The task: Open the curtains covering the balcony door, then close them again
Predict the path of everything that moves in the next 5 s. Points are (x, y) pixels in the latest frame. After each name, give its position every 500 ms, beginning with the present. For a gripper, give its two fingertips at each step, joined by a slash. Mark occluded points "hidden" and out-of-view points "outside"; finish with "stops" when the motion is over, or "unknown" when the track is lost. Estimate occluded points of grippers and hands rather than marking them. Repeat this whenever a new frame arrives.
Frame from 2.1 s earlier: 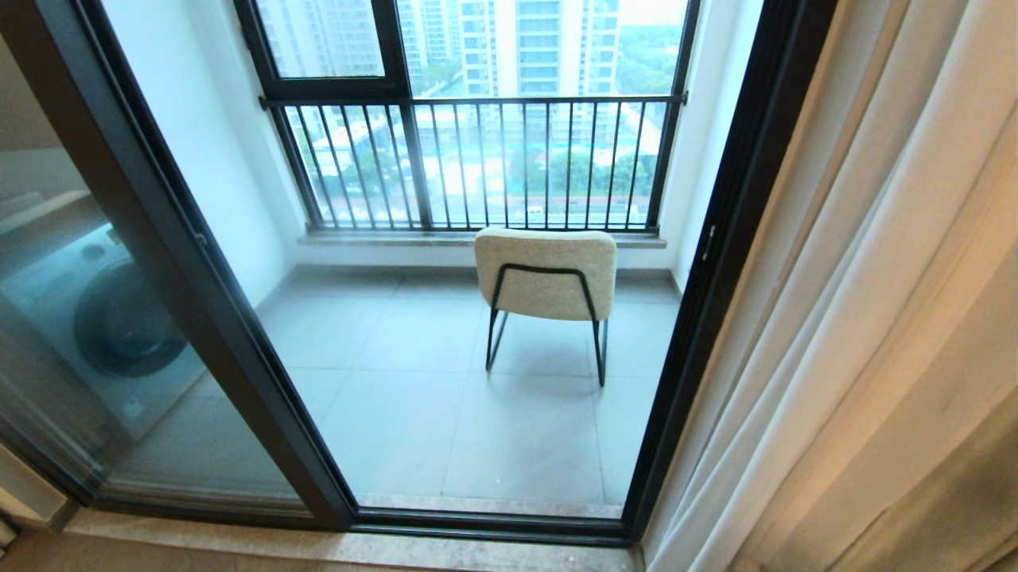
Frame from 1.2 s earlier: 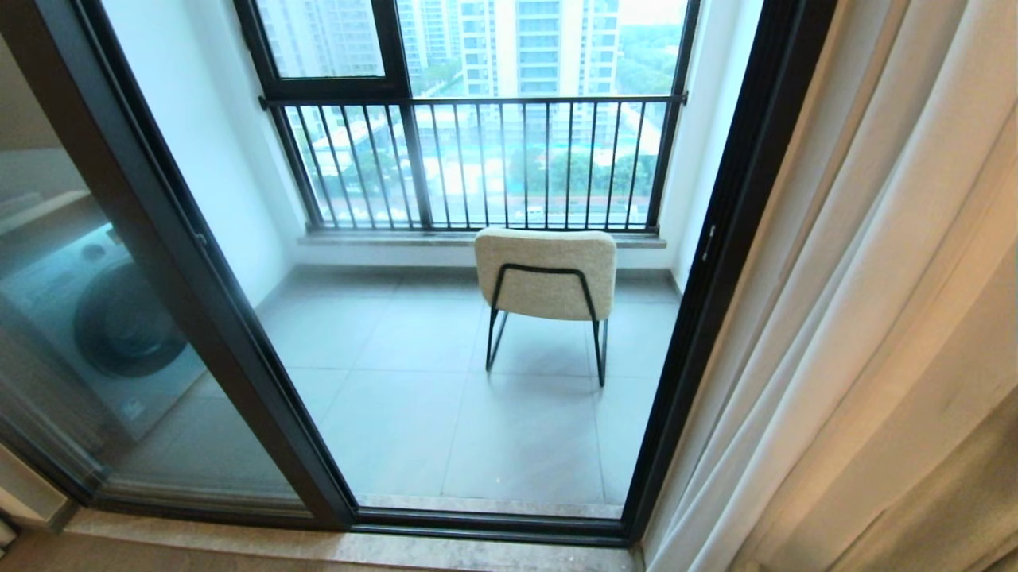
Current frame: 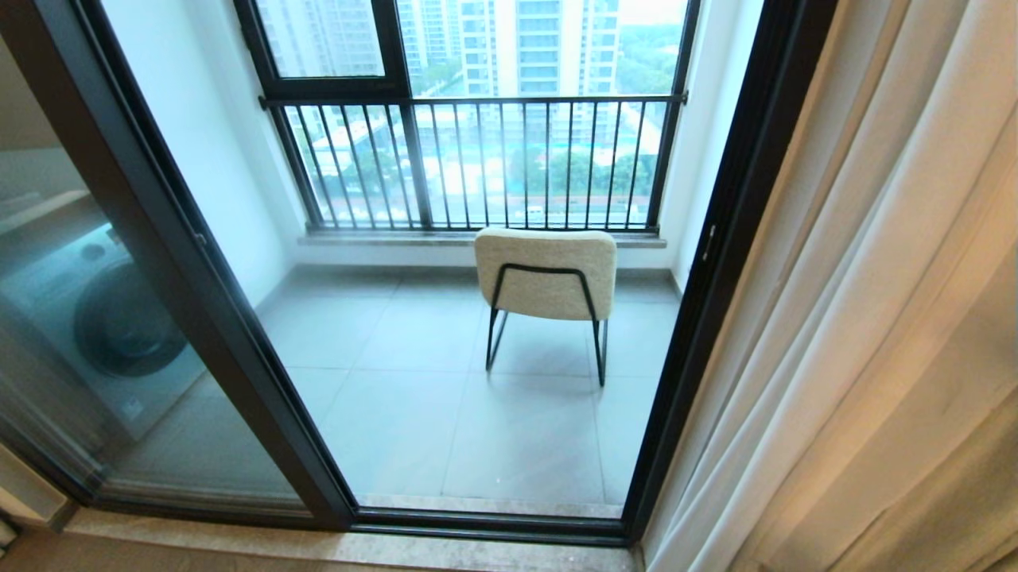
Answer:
sheer white curtain: (853, 292) (853, 292) (852, 292) (850, 291) (848, 291) (843, 292) (839, 292) (835, 291) stops
robot's right gripper: outside outside (998, 170)/outside (955, 105)/outside (932, 110)/outside (906, 104)/(996, 115) (881, 72)/(968, 82) (871, 65)/(955, 73) (904, 55)/(930, 57) (936, 49)/(940, 50) (963, 21)/(967, 21)

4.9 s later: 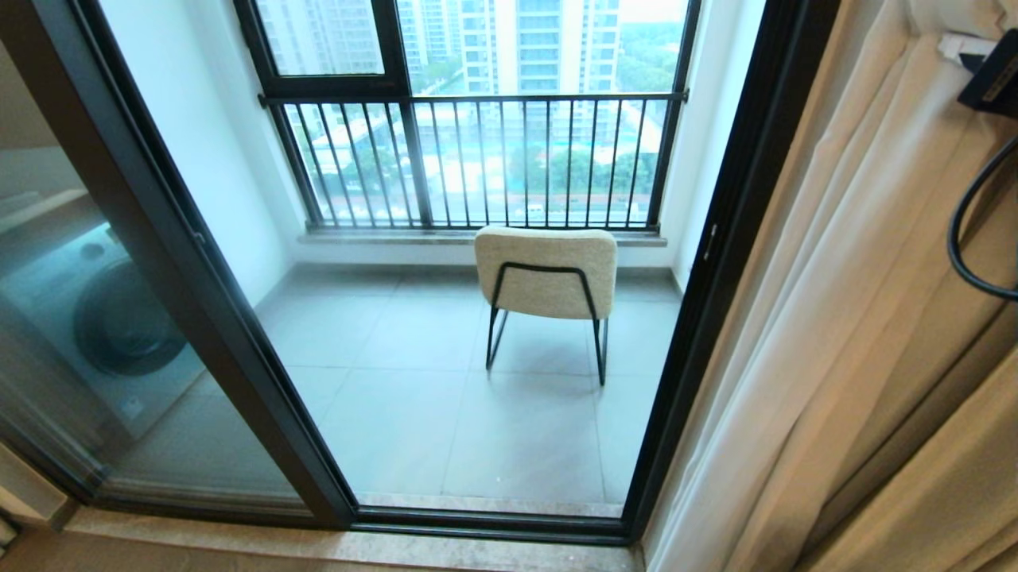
sheer white curtain: (832, 284) (834, 285) (837, 286) (840, 287) (845, 291) (859, 299) (877, 312) (880, 328) (878, 344) (872, 359) (876, 359)
robot's right gripper: (959, 21)/(963, 21) (973, 24)/(977, 25) (982, 27)/(985, 28) (983, 26)/(987, 27) (979, 33)/(983, 34) (978, 34)/(981, 35) (978, 34)/(981, 35) (978, 34)/(982, 35) (979, 34)/(982, 35) (986, 22)/(990, 23) (990, 17)/(994, 18)

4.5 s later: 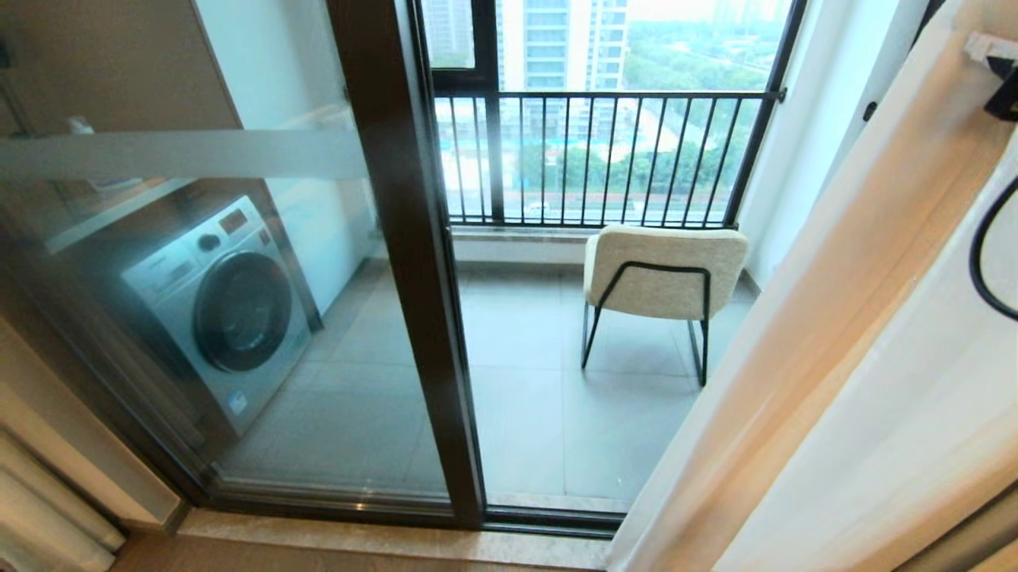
sheer white curtain: (872, 359) (876, 359) (880, 359) (881, 359) (872, 362) (870, 362) (875, 353) (871, 334) (843, 311) (808, 298) (776, 291)
robot's right gripper: (986, 22)/(990, 23) (990, 17)/(994, 18) (992, 16)/(995, 17) (993, 15)/(996, 15) (996, 13)/(1000, 13) (998, 12)/(1002, 13) outside outside outside outside outside

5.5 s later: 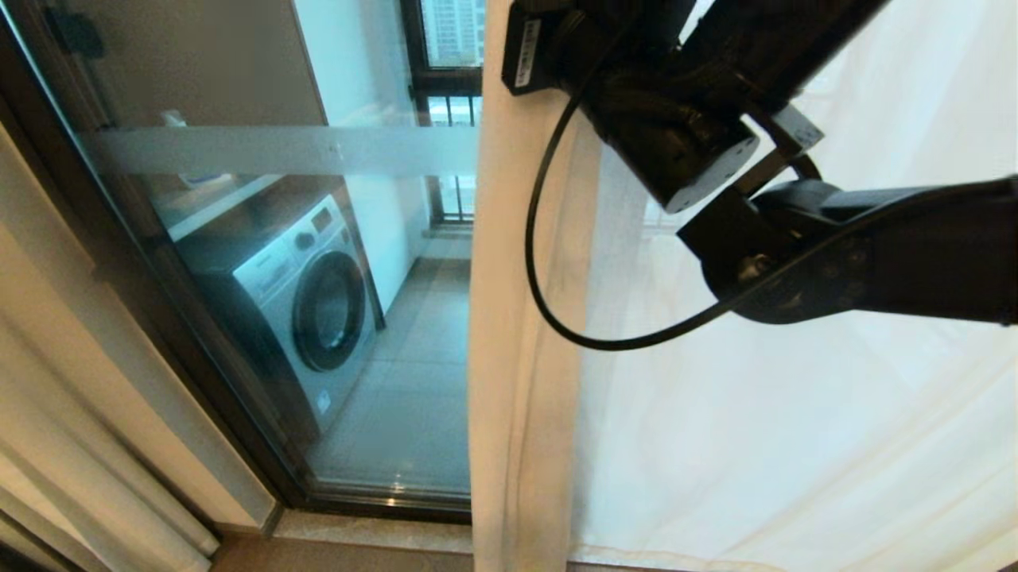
sheer white curtain: (746, 284) (731, 282) (724, 281) (734, 284) (754, 287) (765, 287) (786, 291) (811, 294) (821, 292) (813, 292) (802, 291)
robot's right gripper: outside outside (419, 16)/(424, 15) outside outside (543, 15)/(580, 8) (536, 14)/outside (575, 43)/(673, 15) (709, 106)/(822, 64) (974, 249)/outside outside

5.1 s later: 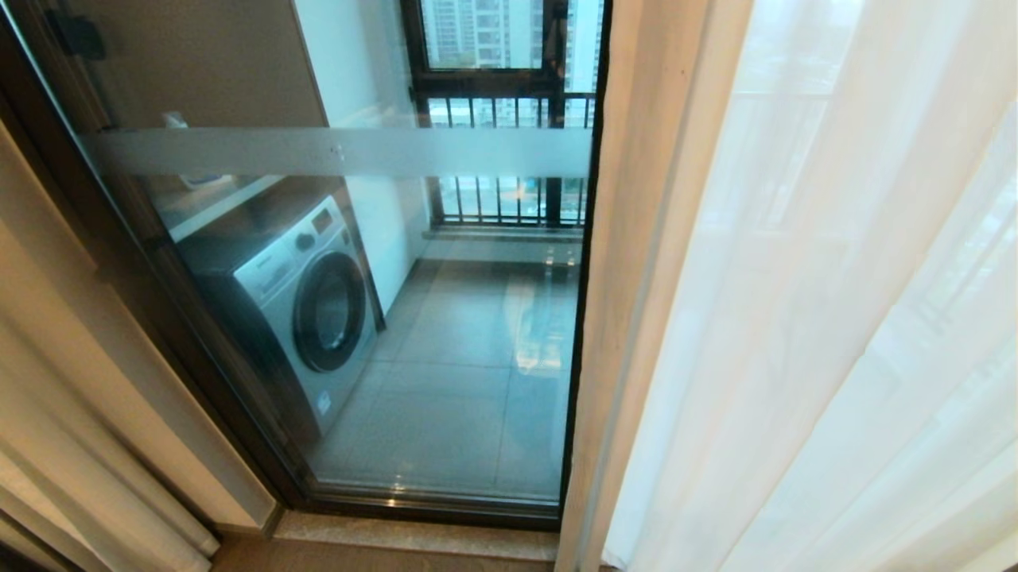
sheer white curtain: (802, 291) (801, 291) (800, 291) (803, 291) (806, 291) (806, 291) (806, 291) (806, 291) (804, 291) (821, 296) (852, 305)

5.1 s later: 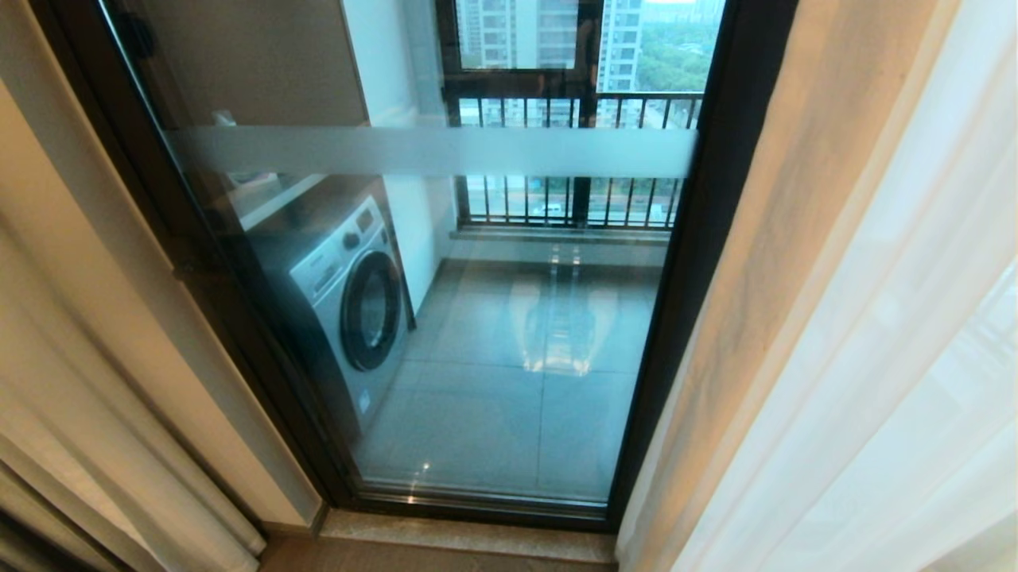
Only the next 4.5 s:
sheer white curtain: (861, 308) (881, 330) (901, 352) (912, 369) (914, 377) (918, 408) (923, 437) (924, 444) (927, 448) (942, 479)

